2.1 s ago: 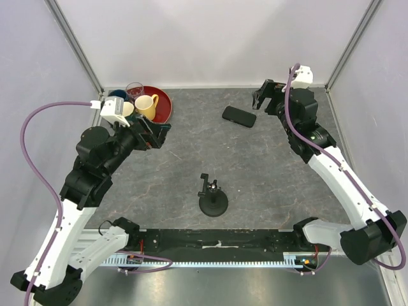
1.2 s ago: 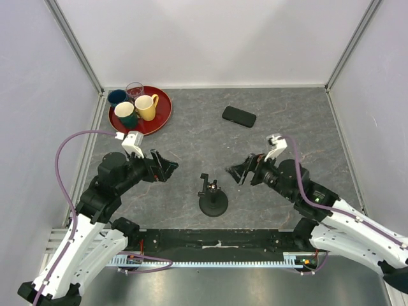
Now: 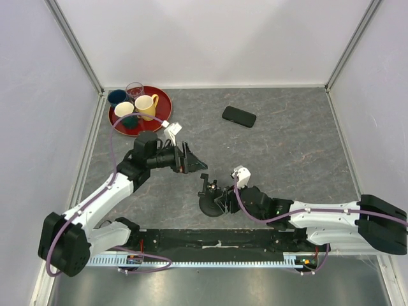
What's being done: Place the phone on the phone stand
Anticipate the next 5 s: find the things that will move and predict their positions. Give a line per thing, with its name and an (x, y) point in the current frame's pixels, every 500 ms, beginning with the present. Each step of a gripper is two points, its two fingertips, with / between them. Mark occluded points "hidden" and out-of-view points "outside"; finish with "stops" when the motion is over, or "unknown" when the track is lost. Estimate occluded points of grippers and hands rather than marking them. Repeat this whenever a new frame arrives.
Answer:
black phone stand: (212, 198) (212, 198) (211, 188) (210, 180) (210, 180) (210, 180) (209, 181) (202, 182) (182, 187) (176, 186) (176, 186)
robot's left gripper: (197, 164)/(207, 166) (203, 173)/(209, 175) (198, 178)/(202, 180) (191, 181)/(198, 184) (192, 169)/(203, 173) (182, 164)/(194, 170) (179, 169)/(192, 175) (176, 169)/(189, 175) (171, 168)/(185, 174) stops
robot's right gripper: (215, 199)/(223, 194) (208, 199)/(220, 193) (210, 189)/(219, 184) (210, 182)/(222, 176) (215, 195)/(229, 186) (211, 185)/(225, 173) (213, 176)/(217, 173) (204, 180)/(208, 175) (180, 183)/(181, 177) (181, 181)/(184, 168) (196, 138)/(212, 125)

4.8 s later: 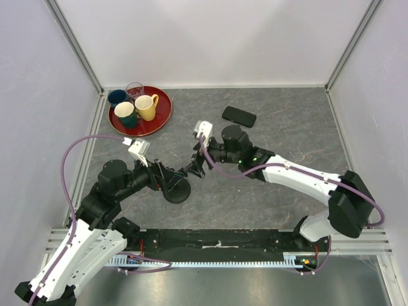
black smartphone: (239, 117) (239, 117) (239, 117) (238, 117) (233, 119) stops
robot's left gripper: (170, 168)/(183, 173) (173, 162)/(188, 167) (180, 130)/(197, 136) (183, 124)/(199, 130) (177, 126)/(192, 131) stops
robot's right gripper: (185, 168)/(194, 148) (234, 91)/(252, 96) (239, 101)/(256, 105) (238, 111)/(255, 113) (227, 124)/(244, 121) (225, 122)/(242, 118) (224, 122)/(242, 119) (225, 123)/(241, 120) (226, 123)/(240, 120) (226, 124)/(241, 121) (228, 120)/(243, 117)

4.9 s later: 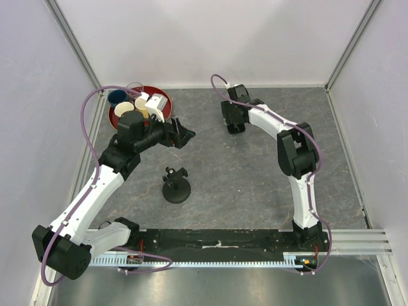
black smartphone: (233, 119) (225, 115) (195, 117) (189, 127) (186, 130) (179, 128) (163, 123) (155, 119) stops
robot's left gripper: (180, 128)/(194, 133) (176, 127)/(190, 130) (173, 126)/(185, 126) (170, 126)/(182, 125) (174, 126)/(179, 125) (172, 124)/(172, 124) (149, 119)/(149, 119) (142, 117)/(142, 117) (142, 116)/(142, 116) (139, 115)/(139, 115) (139, 114)/(139, 114)
robot's right gripper: (228, 123)/(243, 119) (220, 119)/(235, 114) (197, 129)/(207, 116) (189, 139)/(197, 123) (188, 143)/(195, 127) (179, 137)/(189, 118) (173, 111)/(184, 103) (172, 108)/(176, 109) (168, 113)/(172, 114) (167, 115)/(168, 117) (166, 117)/(166, 119)

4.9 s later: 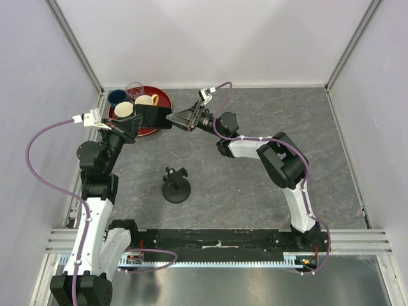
black smartphone: (153, 117) (158, 116) (164, 114) (167, 114) (183, 107) (196, 112) (207, 138) (207, 149) (205, 149) (199, 147) (191, 139)
robot's left gripper: (139, 114)/(139, 114) (144, 112)/(144, 112) (149, 111)/(149, 111) (151, 110)/(151, 110) (147, 119)/(154, 114) (149, 117)/(157, 113) (173, 120)/(182, 121) (199, 136)/(204, 141) (206, 144)/(209, 148) (205, 142)/(205, 142) (186, 130)/(186, 130)
robot's right gripper: (166, 117)/(166, 120) (170, 119)/(170, 120) (174, 117)/(174, 119) (175, 114)/(175, 115) (190, 107)/(189, 108) (200, 107)/(201, 106) (214, 136)/(214, 135) (212, 144)/(212, 143) (212, 145)/(211, 143) (209, 141)/(209, 136) (199, 121)/(200, 111)

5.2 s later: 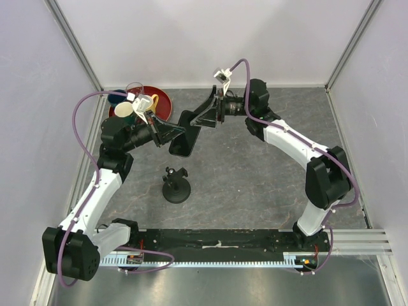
black smartphone: (186, 133) (185, 133) (183, 132) (183, 132) (184, 132) (183, 132) (182, 130) (193, 121) (210, 113) stops
robot's left gripper: (184, 128)/(184, 128) (184, 127)/(184, 127) (181, 127)/(181, 127) (181, 126)/(181, 126) (181, 126)/(181, 126) (181, 126)/(181, 126) (180, 126)/(181, 126) (167, 129)/(174, 129) (163, 170)/(173, 169) (166, 183)/(176, 181) (174, 178)/(176, 178)
robot's right gripper: (191, 123)/(192, 114) (188, 120)/(187, 114) (187, 123)/(185, 117) (183, 123)/(182, 122) (185, 118)/(184, 116) (185, 121)/(184, 117) (183, 121)/(183, 120) (203, 103)/(204, 102) (214, 103)/(215, 102) stops

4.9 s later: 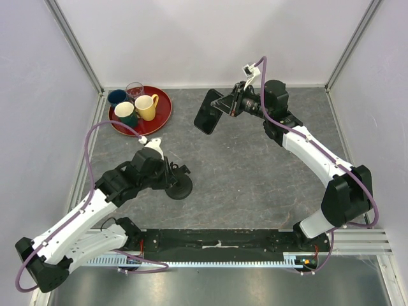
black smartphone: (209, 112) (210, 113) (213, 115) (212, 117) (210, 118) (209, 119) (208, 118) (208, 118) (220, 123) (207, 153) (189, 163)
black phone stand: (178, 182) (185, 168) (188, 161) (184, 159) (184, 159) (184, 159) (184, 159) (184, 159) (185, 158) (188, 159) (194, 163)
robot's left gripper: (173, 179)/(175, 179) (181, 163)/(183, 164) (179, 153)/(181, 154) (172, 150)/(174, 151) (163, 145)/(174, 148) (170, 150)/(180, 152) (170, 153)/(176, 154) (171, 151)/(175, 151) (174, 151)/(174, 151) (177, 152)/(177, 152) (179, 154)/(179, 154)
robot's right gripper: (213, 102)/(214, 102) (213, 104)/(215, 104) (215, 107)/(216, 106) (213, 108)/(215, 108) (212, 109)/(213, 108) (211, 110)/(212, 109) (211, 109)/(212, 108) (210, 109)/(212, 108) (219, 114)/(220, 113) (206, 146)/(206, 144) (186, 162)/(185, 159)

